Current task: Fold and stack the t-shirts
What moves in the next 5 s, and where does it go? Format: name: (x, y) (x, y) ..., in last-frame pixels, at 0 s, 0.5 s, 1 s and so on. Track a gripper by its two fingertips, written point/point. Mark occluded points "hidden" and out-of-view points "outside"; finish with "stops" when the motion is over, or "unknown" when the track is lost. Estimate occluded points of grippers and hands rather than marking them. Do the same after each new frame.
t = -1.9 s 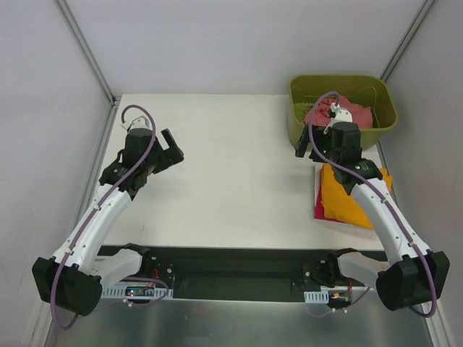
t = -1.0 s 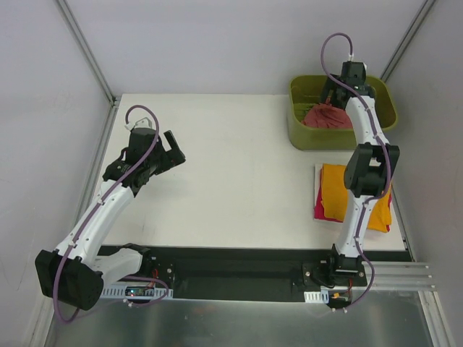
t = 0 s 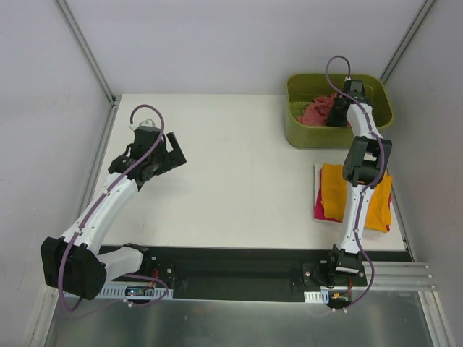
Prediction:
salmon-pink t-shirt: (328, 111) (301, 113) (253, 116) (213, 126) (230, 181) (234, 194) (234, 194) (234, 194) (234, 194) (234, 193) (232, 183)
robot's left gripper: (159, 168)/(183, 158) (159, 167)/(183, 157) (159, 167)/(183, 157) (158, 178)/(182, 168) (149, 193)/(172, 180) (162, 199)/(183, 186) (179, 183)/(193, 175) (190, 180)/(190, 179) (190, 178)/(190, 178) (190, 176)/(190, 176) (180, 140)/(180, 139)
robot's right gripper: (328, 125)/(329, 125) (336, 89)/(337, 90) (312, 49)/(312, 49) (232, 77)/(232, 77) (236, 147)/(258, 146) (249, 172)/(272, 168) (268, 198)/(293, 195) (275, 211)/(299, 211) (277, 215)/(287, 215) (287, 209)/(287, 209) (308, 165)/(308, 165)

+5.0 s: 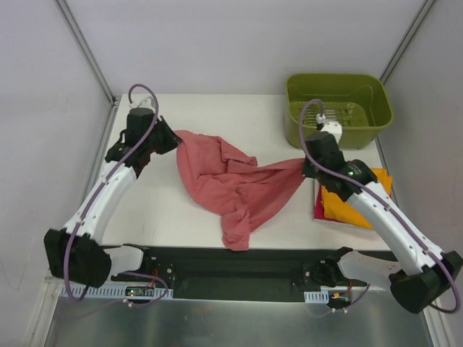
salmon-pink t-shirt: (232, 183) (230, 142) (229, 157) (229, 172) (229, 176) (229, 176) (229, 176) (207, 170) (220, 153) (212, 175) (192, 183)
robot's left gripper: (180, 139)/(180, 139) (122, 112)/(122, 112) (109, 120)/(110, 119) (142, 160)/(142, 160) (146, 158)/(147, 158) (147, 158)/(148, 158) (147, 159)/(147, 159) (138, 137)/(139, 137) (74, 106)/(75, 106) (61, 107)/(62, 107) (121, 134)/(144, 122)
robot's right gripper: (308, 165)/(308, 165) (363, 120)/(363, 120) (354, 106)/(354, 106) (298, 142)/(299, 142) (270, 151)/(295, 145) (249, 234)/(268, 221) (257, 225)/(259, 225) (277, 149)/(277, 149) (361, 104)/(361, 104) (383, 103)/(383, 103) (284, 121)/(310, 118)

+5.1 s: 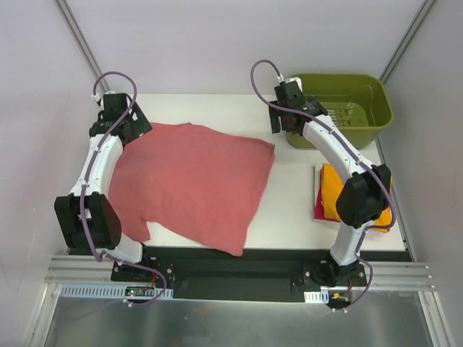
salmon-pink t-shirt: (190, 183) (168, 162) (170, 162) (179, 165) (196, 174) (203, 174) (205, 165) (207, 156) (208, 153) stops
robot's left gripper: (121, 141)/(144, 128) (132, 164)/(153, 150) (143, 178)/(163, 164) (143, 175)/(163, 160) (146, 178)/(165, 163) (151, 181)/(170, 167) (155, 154)/(172, 141) (148, 172)/(167, 155) (134, 233)/(148, 211) (139, 233)/(143, 226) (144, 225)/(144, 224)
robot's right gripper: (282, 126)/(308, 123) (222, 167)/(243, 158) (187, 192)/(205, 185) (203, 199)/(221, 193) (251, 196)/(272, 194) (249, 193)/(271, 190) (250, 170)/(271, 168) (254, 169)/(276, 165) (258, 184)/(279, 180) (260, 181)/(282, 179) (268, 183)/(290, 182)

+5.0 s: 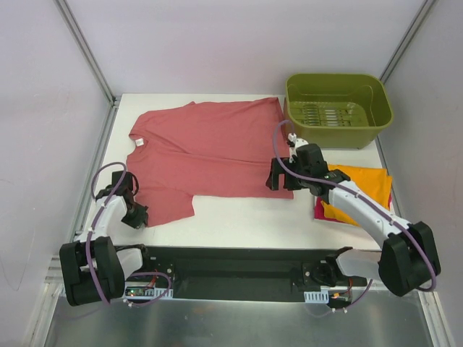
salmon-pink t-shirt: (208, 153) (208, 153) (208, 153) (208, 153) (210, 141) (191, 134) (195, 169) (209, 196) (217, 197) (219, 195) (223, 203)
robot's left gripper: (144, 225)/(144, 225) (141, 215)/(141, 214) (141, 215)/(142, 214) (141, 214)/(142, 214) (123, 162)/(123, 161) (67, 89)/(68, 89) outside (112, 72)/(113, 71) (152, 121)/(152, 121) (151, 122)/(151, 122) (144, 159)/(145, 158)
robot's right gripper: (267, 183)/(289, 182) (286, 195)/(302, 199) (287, 195)/(295, 199) (290, 197)/(291, 197) (294, 157)/(294, 157) (337, 108)/(337, 108) (381, 117)/(381, 117) (308, 114)/(308, 114) (284, 135)/(284, 135) (287, 129)/(287, 129) (299, 132)/(299, 132)

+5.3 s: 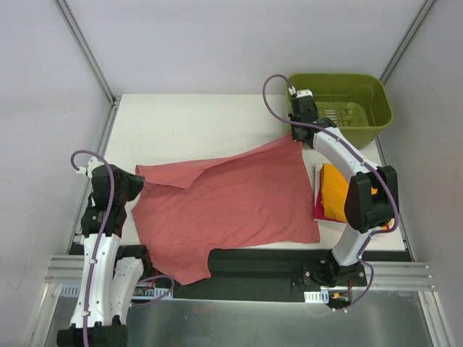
robot's left gripper: (141, 177)/(141, 177) (150, 204)/(150, 204) (155, 208)/(156, 208) (161, 190)/(161, 190) (160, 174)/(161, 174) (161, 176)/(161, 176) (161, 176)/(161, 176) (160, 175)/(160, 174) (163, 199)/(164, 198) (168, 222)/(172, 216) (161, 208)/(176, 188)
robot's right gripper: (303, 134)/(303, 134) (305, 144)/(305, 144) (305, 168)/(317, 166) (246, 174)/(259, 168) (198, 201)/(204, 194) (189, 206)/(195, 200) (193, 201)/(197, 197) (197, 197)/(198, 197) (206, 203)/(206, 202) (215, 215)/(220, 208) (221, 200)/(239, 186)

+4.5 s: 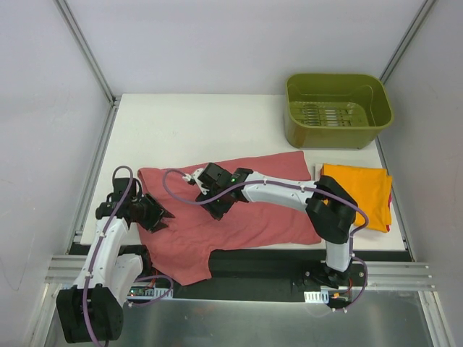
salmon-pink t-shirt: (226, 210) (226, 210) (222, 207) (212, 192) (203, 170) stops
robot's left gripper: (166, 225)/(173, 215) (162, 206)/(177, 186) (165, 189)/(179, 170) (156, 163)/(171, 146) (152, 140)/(167, 124) (137, 142)/(155, 124) (148, 230)/(161, 207) (142, 233)/(150, 215) (145, 220)/(145, 219) (145, 209)/(145, 208) (145, 208)/(145, 208)
robot's right gripper: (214, 217)/(222, 207) (223, 195)/(242, 182) (248, 177)/(269, 175) (240, 161)/(260, 161) (237, 144)/(256, 143) (238, 147)/(257, 140) (245, 175)/(265, 167) (249, 182)/(269, 175) (260, 201)/(281, 193) (267, 221)/(279, 216) (272, 214)/(280, 211)

